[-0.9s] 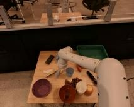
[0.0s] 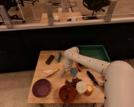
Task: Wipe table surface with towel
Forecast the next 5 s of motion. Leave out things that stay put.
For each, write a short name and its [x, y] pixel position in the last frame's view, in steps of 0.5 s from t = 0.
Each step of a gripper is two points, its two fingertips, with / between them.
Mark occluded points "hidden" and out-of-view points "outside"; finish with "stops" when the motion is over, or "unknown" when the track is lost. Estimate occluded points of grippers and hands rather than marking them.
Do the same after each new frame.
small gray-blue towel: [63, 73] [62, 69] [59, 70] [59, 72] [63, 73] [64, 70] [60, 69] [58, 71] [60, 73] [64, 71] [64, 69]
robot's right gripper: [64, 72]/[63, 71] [64, 68]/[64, 67] [60, 68]/[60, 67] [60, 71]/[59, 71] [64, 72]/[64, 71] [66, 68]/[65, 68] [62, 67]/[61, 67] [59, 69]/[58, 68] [61, 72]/[60, 71] [65, 71]/[65, 70] [66, 67]/[66, 67]

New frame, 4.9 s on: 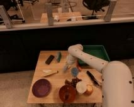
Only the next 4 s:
small gray-blue towel: [65, 69] [60, 71] [57, 72] [60, 71] [62, 70] [63, 68] [58, 69] [57, 72] [61, 74]
robot's right gripper: [67, 68]/[66, 67] [61, 68]/[61, 67] [58, 71]/[57, 70] [62, 73]/[61, 73] [65, 71]/[65, 70] [65, 67]/[64, 66] [59, 67]/[59, 66] [58, 70]/[57, 70] [62, 73]/[61, 73]

